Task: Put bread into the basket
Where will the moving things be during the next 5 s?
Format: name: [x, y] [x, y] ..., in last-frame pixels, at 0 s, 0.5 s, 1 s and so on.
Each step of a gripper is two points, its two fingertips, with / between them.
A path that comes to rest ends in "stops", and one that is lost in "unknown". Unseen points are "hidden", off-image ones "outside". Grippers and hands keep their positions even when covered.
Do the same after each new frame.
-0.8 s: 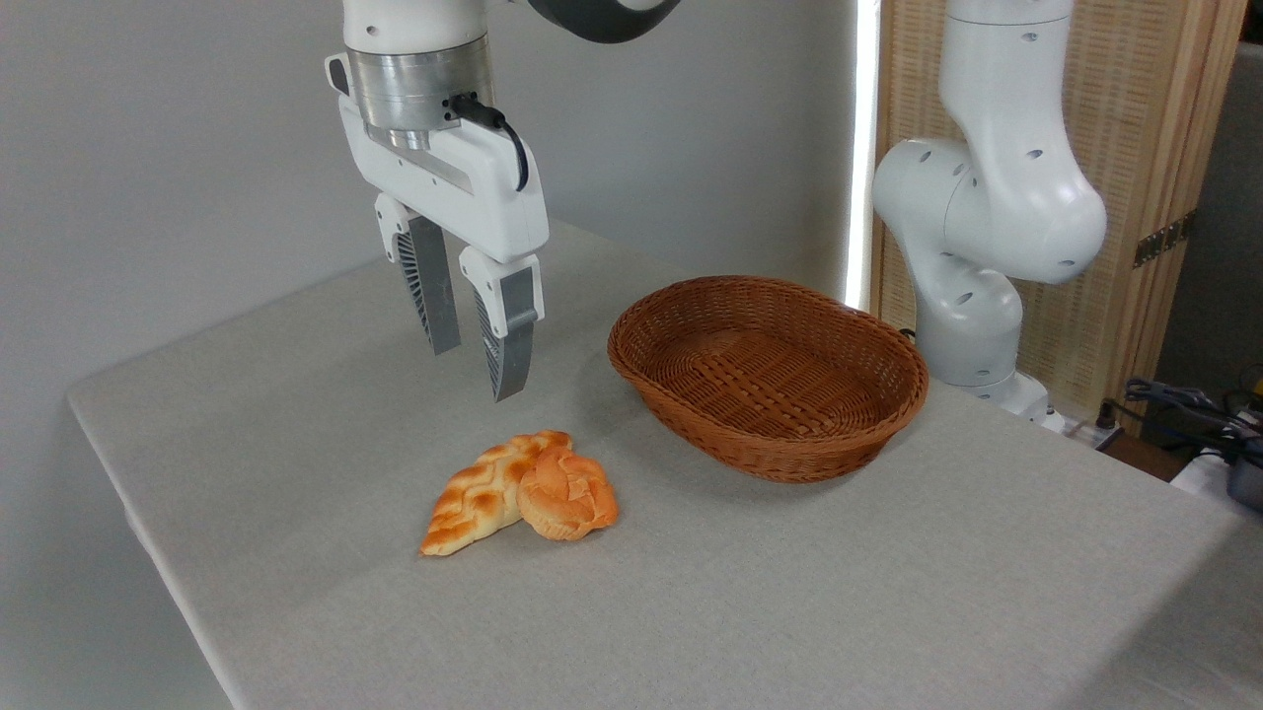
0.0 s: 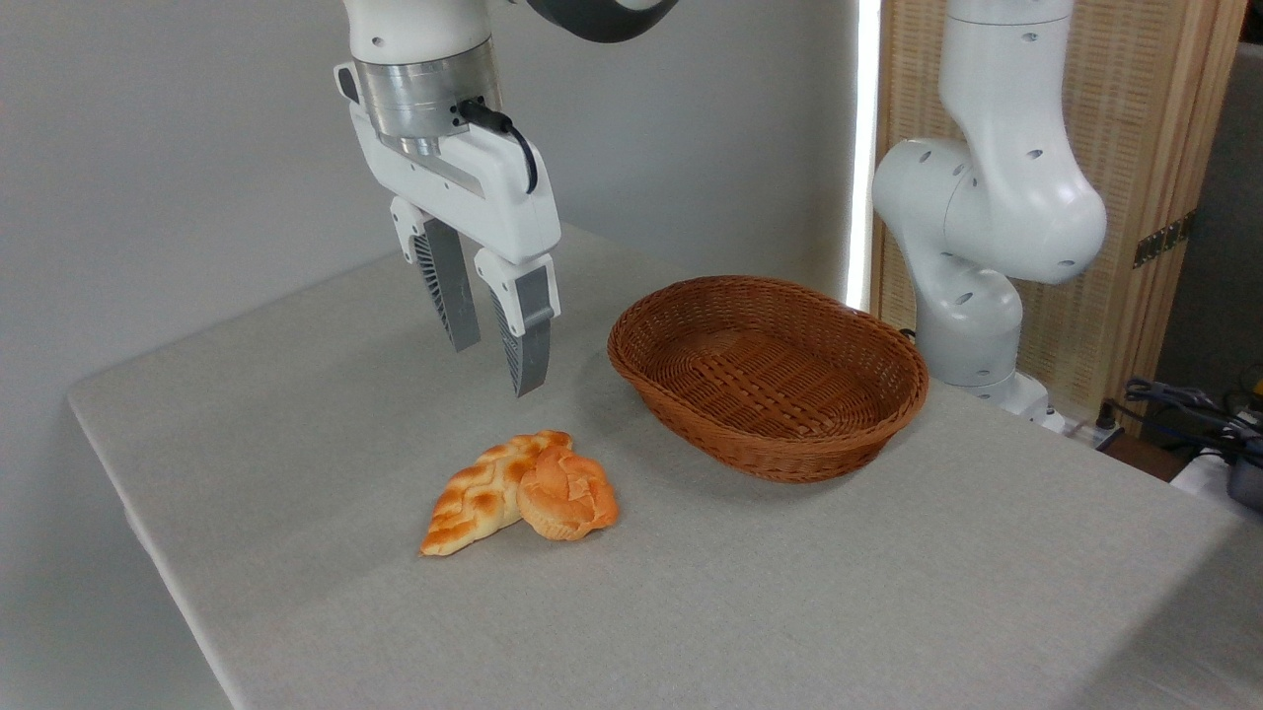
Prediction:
white robot gripper with gray fingers: [529, 391]/[466, 345] [529, 391]/[466, 345] [529, 391]/[466, 345] [529, 391]/[466, 345] [529, 391]/[466, 345] [529, 391]/[466, 345] [529, 391]/[466, 345] [531, 391]/[469, 345] [551, 396]/[489, 351] [584, 473]/[533, 420] [582, 513]/[537, 454]

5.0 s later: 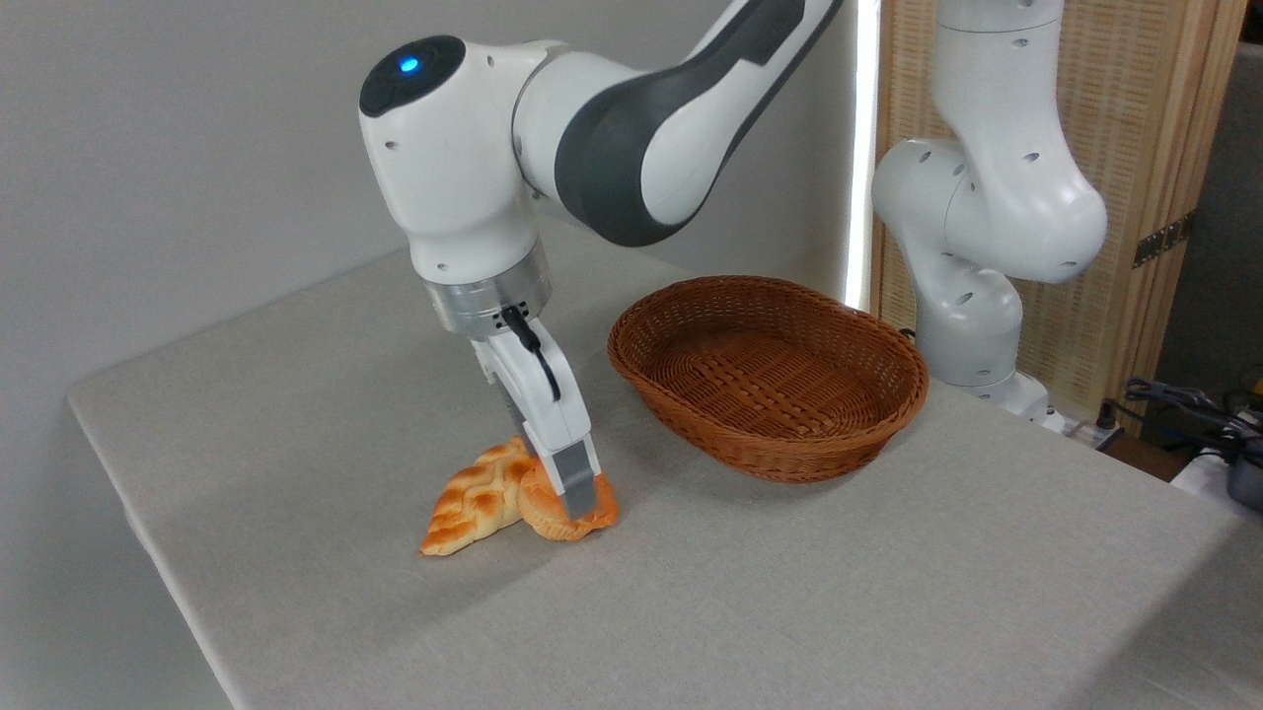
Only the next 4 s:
flower-shaped orange bread bun: [566, 495] [566, 495] [566, 495] [570, 469] [605, 354] [667, 325] [685, 345] stops
white robot gripper with gray fingers: [582, 513]/[537, 454] [579, 519]/[536, 460] [574, 521]/[537, 467] [571, 482]/[550, 449] [610, 364]/[580, 338] [672, 331]/[648, 311] [695, 341]/[667, 316] [594, 347]/[547, 304] [519, 381]/[464, 337]

